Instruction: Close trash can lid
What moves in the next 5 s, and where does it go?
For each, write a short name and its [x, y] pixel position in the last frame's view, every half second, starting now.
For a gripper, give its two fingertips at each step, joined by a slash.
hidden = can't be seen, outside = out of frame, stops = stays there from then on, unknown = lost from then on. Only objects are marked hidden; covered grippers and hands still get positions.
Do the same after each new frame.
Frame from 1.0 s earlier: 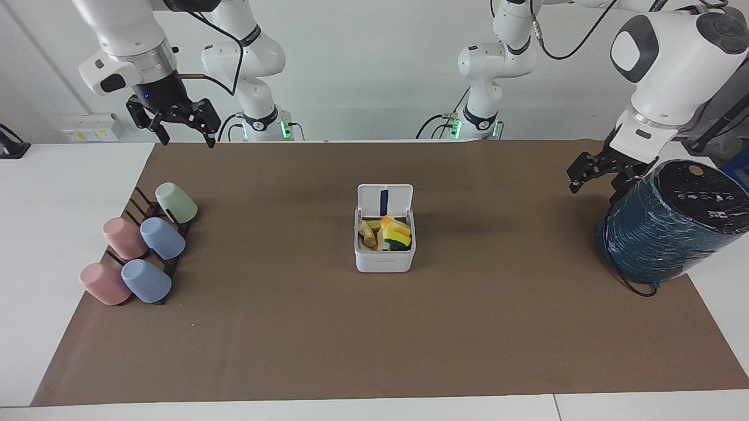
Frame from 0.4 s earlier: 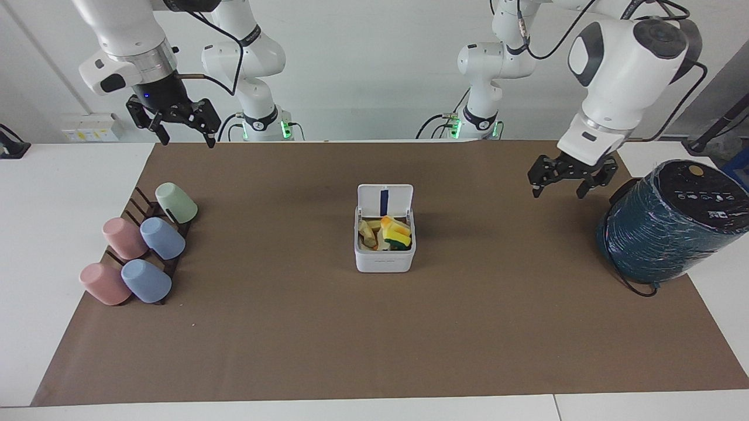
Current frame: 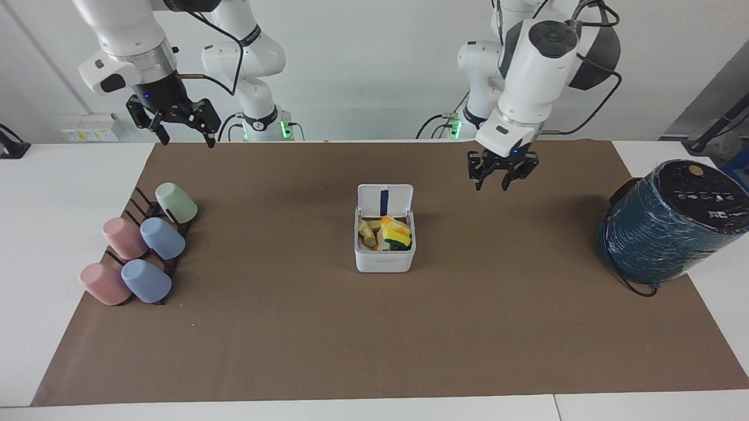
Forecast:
white trash can lid: [385, 200] [385, 200] [385, 200] [385, 213] [385, 226] stops
robot's left gripper: [477, 187]/[503, 187] [441, 171]/[450, 171] [397, 179]/[406, 179] [381, 210]/[389, 210] [380, 235]/[388, 235] [375, 241]/[383, 241] [375, 245]/[384, 245] [445, 246]/[456, 244] [543, 229]/[558, 228] [598, 191]/[632, 188] [592, 175]/[633, 173]

